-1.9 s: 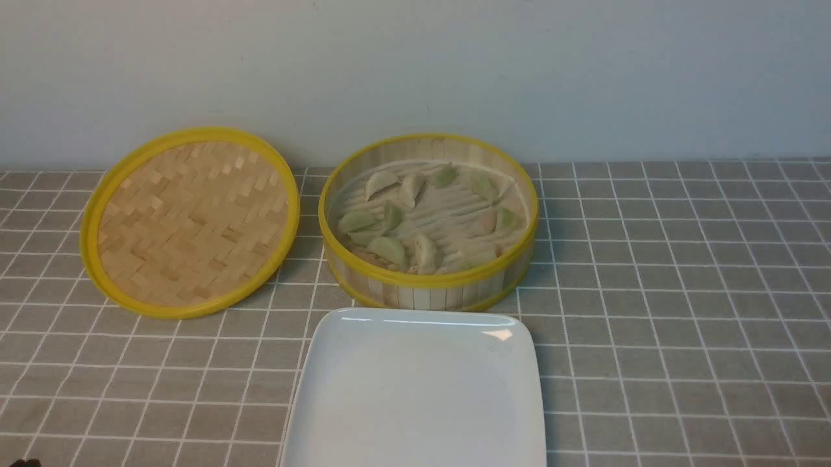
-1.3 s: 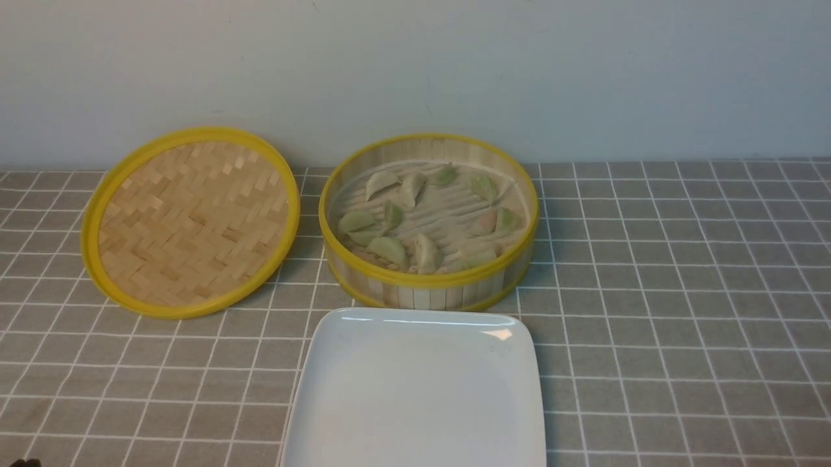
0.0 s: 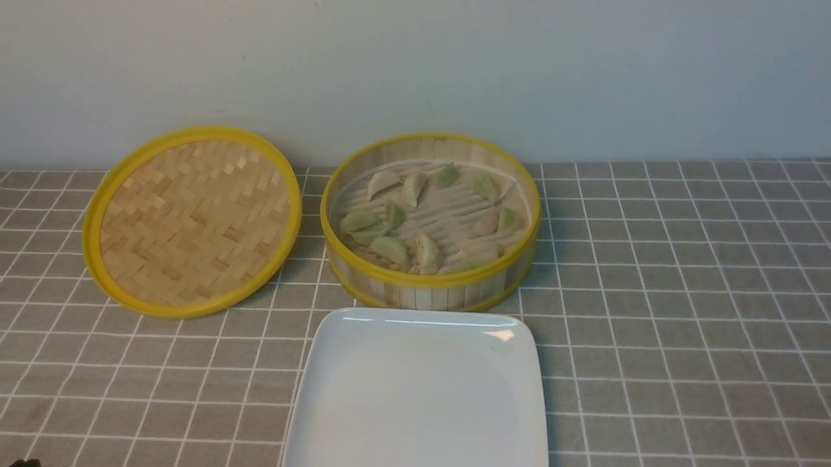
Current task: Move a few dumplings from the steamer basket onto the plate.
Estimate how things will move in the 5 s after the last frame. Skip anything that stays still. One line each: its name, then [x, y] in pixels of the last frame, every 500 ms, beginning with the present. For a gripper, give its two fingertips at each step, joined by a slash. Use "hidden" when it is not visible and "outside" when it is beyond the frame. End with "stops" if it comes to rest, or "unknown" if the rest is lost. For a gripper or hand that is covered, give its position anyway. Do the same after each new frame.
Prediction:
pale pink dumpling: [478, 250] [478, 250] [478, 250] [478, 250] [478, 250] [480, 245] hidden [449, 450] [459, 454] stops
robot's right gripper: outside [797, 213]/[797, 213] [538, 178]/[539, 178] [465, 239]/[482, 234] [460, 255]/[504, 239] [464, 246]/[492, 237] [461, 313]/[495, 296] [429, 407]/[478, 377] [453, 214]/[501, 195] [447, 273]/[493, 257] [450, 268]/[482, 256]

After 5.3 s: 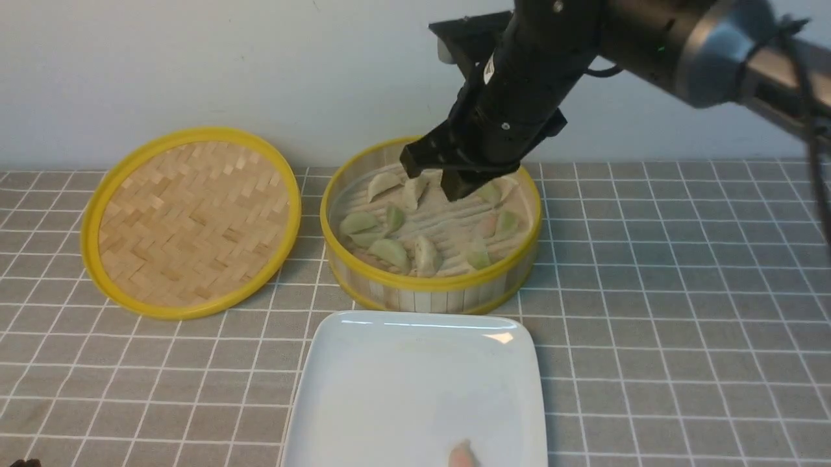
green dumpling: [474, 256] [474, 256] [473, 259] [471, 262] [473, 244] [466, 217] [470, 335] [484, 410] [490, 402] stops
robot's right gripper: [453, 194]/[457, 193] [489, 200]/[498, 196] [451, 253]/[498, 234] [457, 261]/[475, 255] [459, 210]/[469, 207] [461, 204]/[471, 201] [445, 268]/[456, 265] [447, 359]/[464, 353] [535, 131]/[557, 126] outside outside

